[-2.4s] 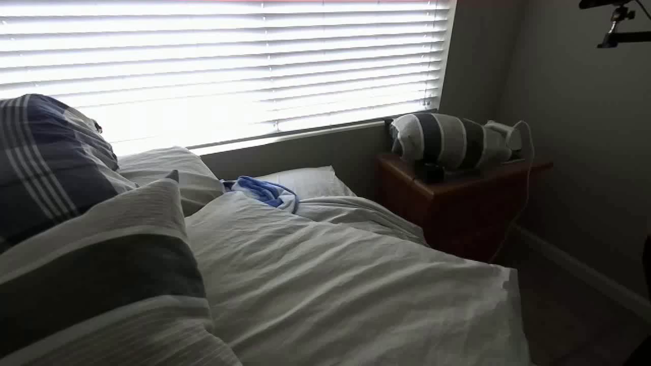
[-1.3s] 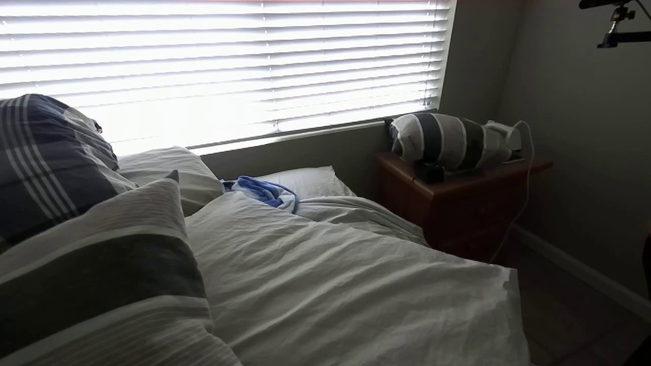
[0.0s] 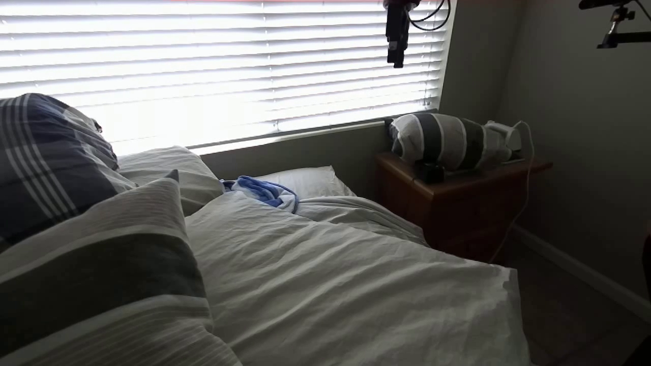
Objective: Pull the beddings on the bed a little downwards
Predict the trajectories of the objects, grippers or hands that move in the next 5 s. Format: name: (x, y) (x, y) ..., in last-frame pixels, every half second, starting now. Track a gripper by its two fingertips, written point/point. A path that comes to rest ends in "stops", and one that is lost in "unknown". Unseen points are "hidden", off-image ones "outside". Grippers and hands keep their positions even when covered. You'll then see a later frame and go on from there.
gripper: (399, 67)/(394, 63) (398, 71)/(392, 67) (397, 71)/(392, 67) (389, 97)/(386, 95) (370, 145)/(367, 145) (362, 166)/(359, 168) (360, 164)/(357, 165) (356, 175)/(353, 178) (348, 192)/(343, 198) (347, 201)/(345, 207) (357, 214)/(357, 216)

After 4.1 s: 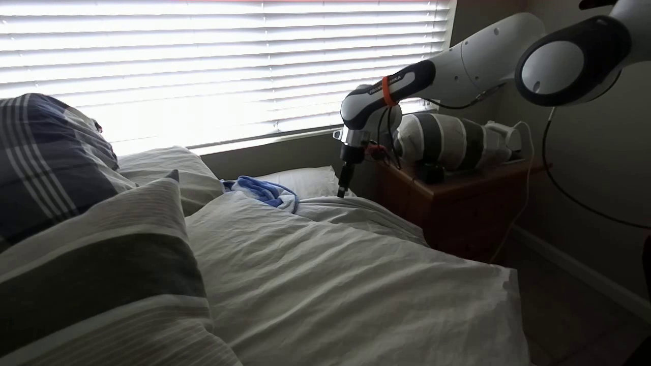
light grey bed sheet: (354, 224) (358, 225) (361, 227) (364, 228) stops
gripper: (344, 192)/(341, 198) (352, 206)/(350, 211) (358, 217)/(358, 217) (361, 225)/(361, 225) (362, 232)/(361, 232) (362, 233)/(361, 233) (360, 231)/(360, 231) (362, 238)/(362, 238) stops

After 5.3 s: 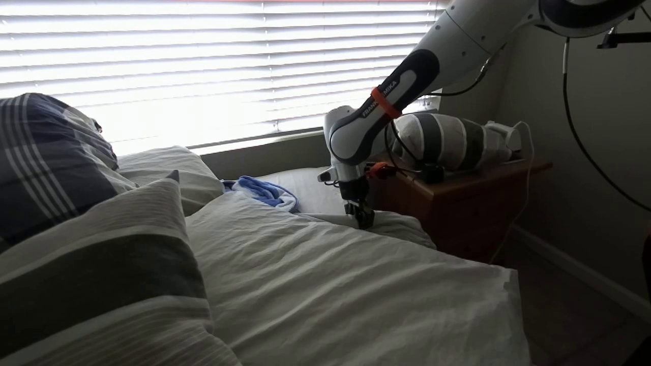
light grey bed sheet: (369, 231) (371, 233) (372, 233) (373, 234) (373, 234) (375, 234) (376, 235) (376, 235) (370, 222) stops
gripper: (365, 239)/(366, 239) (367, 243)/(368, 244) (366, 248)/(368, 249) (367, 250)/(368, 251) (365, 248)/(367, 248) (366, 251)/(368, 251) (364, 253)/(366, 254) (364, 251)/(372, 254) (366, 225)/(383, 239) (395, 195)/(408, 211) (423, 173)/(429, 186)

